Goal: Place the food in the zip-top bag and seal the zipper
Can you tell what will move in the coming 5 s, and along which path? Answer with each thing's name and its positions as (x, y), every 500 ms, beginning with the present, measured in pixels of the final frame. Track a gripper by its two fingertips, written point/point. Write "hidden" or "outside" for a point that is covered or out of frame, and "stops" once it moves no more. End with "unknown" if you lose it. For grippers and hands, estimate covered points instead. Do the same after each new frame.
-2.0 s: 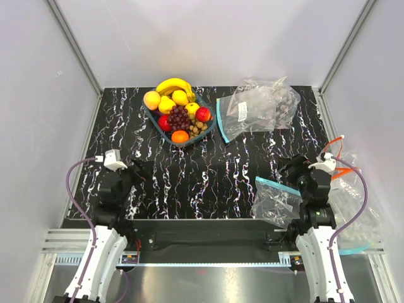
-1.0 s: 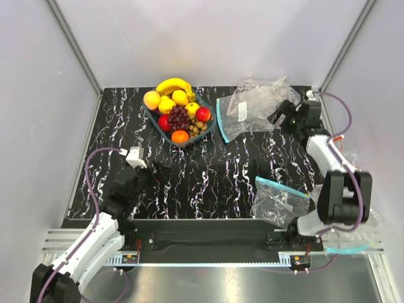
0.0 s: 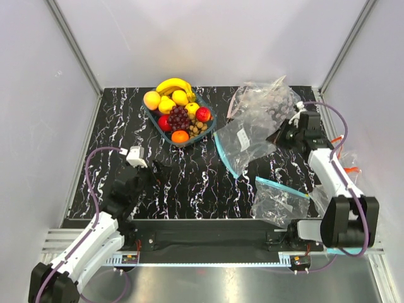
clear zip-top bag with blue zipper: (244, 141) (231, 161) (230, 164) (230, 164) (229, 161) (213, 163) (198, 164) (184, 163) (166, 156) (160, 162) (155, 167)
robot's left gripper: (153, 167)/(171, 167) (153, 167)/(171, 166) (153, 167)/(171, 166) (152, 167)/(170, 167) (154, 167)/(172, 166) (165, 167)/(178, 166) (170, 169)/(181, 167) (174, 160)/(174, 160) (148, 141)/(148, 141) (145, 154)/(145, 154) (154, 157)/(154, 157)
robot's right gripper: (267, 139)/(267, 139) (257, 152)/(272, 155) (212, 178)/(224, 171) (204, 184)/(214, 175) (208, 173)/(208, 173) (198, 164)/(198, 164) (187, 163)/(187, 163) (187, 160)/(187, 160) (195, 155)/(195, 155) (183, 165)/(183, 165) (189, 151)/(202, 150)

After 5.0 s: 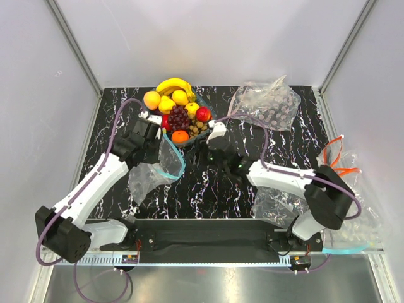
clear zip-top bag with blue zipper: (155, 167) (157, 164) (156, 166) (155, 167) (155, 167) (155, 167) (154, 167) (154, 167) (154, 164) (153, 160) (147, 159)
red-yellow apple: (203, 114) (203, 114) (203, 114) (200, 111) (199, 112) (199, 112) hidden hidden (169, 147) (157, 157) (147, 160)
robot's right gripper: (188, 153)/(201, 152) (198, 121)/(217, 117) (197, 122)/(213, 113) (204, 116)/(212, 112) (197, 113)/(214, 105) (189, 109)/(205, 101) (196, 118)/(207, 112) (193, 119)/(205, 113) (164, 161)/(174, 152) (154, 163)/(168, 154) (162, 159)/(178, 150)

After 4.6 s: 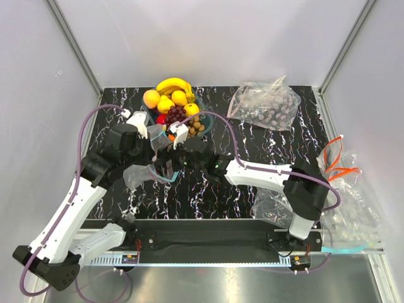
clear zip-top bag with blue zipper: (151, 159) (145, 158) (138, 158) (144, 157) (149, 157) stops
red-yellow apple: (154, 158) (145, 160) (135, 163) (136, 165) stops
dark purple grape bunch: (176, 119) (176, 119) (176, 119) (176, 118) (177, 119) (181, 131) (185, 167) (185, 167) (187, 166) stops
robot's left gripper: (154, 153)/(154, 153) (149, 151)/(149, 151) (126, 145)/(126, 145) (137, 145)/(137, 145) (144, 148)/(144, 148) (146, 149)/(146, 149) (146, 150)/(146, 150) (144, 149)/(144, 149) (144, 149)/(144, 149) (144, 149)/(144, 149) (148, 151)/(148, 151)
robot's right gripper: (152, 165)/(168, 154) (167, 153)/(183, 146) (183, 124)/(202, 123) (170, 113)/(187, 114) (170, 119)/(179, 120) (181, 121)/(188, 121) (180, 124)/(196, 121) (177, 169)/(195, 165) (178, 170)/(196, 170) (189, 171)/(196, 171) (186, 164)/(191, 161)

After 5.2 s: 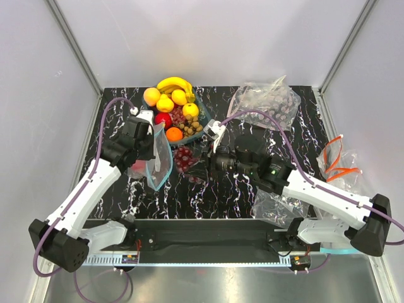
clear zip-top bag with blue zipper: (151, 158) (151, 159) (154, 160) (155, 162) (157, 163) (159, 165) (158, 167) (158, 167) (171, 161) (149, 160) (140, 168)
red-yellow apple: (138, 166) (141, 168) (144, 170) (144, 171) (144, 173) (143, 175) (141, 177) (141, 177) (181, 181) (145, 176) (124, 183)
dark purple grape bunch: (187, 163) (177, 170) (170, 170) (168, 168) (167, 168) (166, 170) (164, 171) (164, 171) (170, 170) (146, 164) (143, 165)
robot's left gripper: (150, 151)/(150, 151) (156, 151)/(156, 151) (161, 153)/(161, 153) (158, 155)/(158, 155) (159, 159)/(159, 159) (159, 157)/(159, 157) (158, 157)/(158, 157) (157, 156)/(157, 156) (157, 156)/(157, 156) (131, 149)/(131, 149) (134, 152)/(134, 152)
robot's right gripper: (185, 171)/(188, 165) (177, 178)/(179, 173) (168, 177)/(170, 172) (167, 173)/(171, 171) (163, 162)/(169, 162) (159, 163)/(176, 162) (179, 158)/(194, 156) (186, 174)/(195, 172) (179, 156)/(179, 156) (174, 160)/(174, 160) (173, 155)/(184, 152)

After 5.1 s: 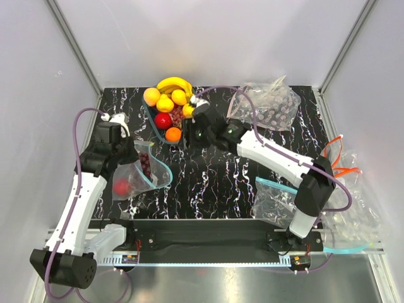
clear zip-top bag with blue zipper: (140, 172) (140, 172) (140, 172) (141, 171) (143, 171) (146, 172) (153, 172) (151, 172) stops
red-yellow apple: (122, 187) (121, 186) (121, 185) (121, 185) (123, 184) (126, 184) (135, 184) stops
dark purple grape bunch: (145, 165) (143, 165) (144, 166) (146, 166) (148, 166) (150, 166) (156, 164) (154, 164) stops
orange: (174, 134) (174, 134) (175, 137) (179, 136) (180, 139) (165, 160) (160, 169) (156, 180) (153, 183) stops
robot's left gripper: (137, 154)/(137, 154) (138, 153)/(138, 153) (139, 153)/(139, 153) (143, 154)/(143, 154) (149, 155)/(149, 155) (154, 155)/(154, 155) (156, 153)/(156, 153) (149, 154)/(150, 154) (137, 151)/(137, 150) stops
robot's right gripper: (179, 145)/(191, 143) (167, 127)/(186, 125) (168, 138)/(182, 137) (174, 135)/(188, 133) (178, 139)/(192, 136) (162, 164)/(175, 155) (157, 174)/(169, 165) (150, 182)/(165, 170) (164, 161)/(181, 153) (183, 124)/(201, 121) (188, 130)/(206, 127)

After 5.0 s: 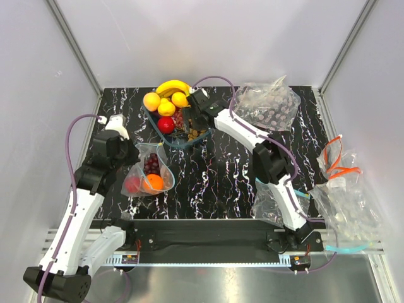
tan longan bunch: (196, 131) (194, 133) (195, 135) (191, 125) (198, 134) (194, 150) (184, 164) (175, 164) (166, 159) (161, 156) (157, 161)
robot's left gripper: (138, 150)/(138, 150) (139, 150)/(139, 150) (139, 150)/(139, 150) (139, 150)/(139, 150) (139, 150)/(139, 150) (138, 147)/(138, 147) (142, 149)/(142, 149) (143, 149)/(144, 149) (145, 150)/(145, 150) (146, 152)/(146, 152) (145, 153)/(146, 153)
robot's right gripper: (188, 130)/(207, 127) (186, 131)/(202, 127) (192, 132)/(197, 131) (190, 115)/(195, 114) (198, 123)/(203, 121) (195, 139)/(200, 135) (186, 154)/(190, 149) (174, 155)/(179, 150) (160, 169)/(164, 162) (153, 164)/(156, 157) (149, 171)/(153, 164)

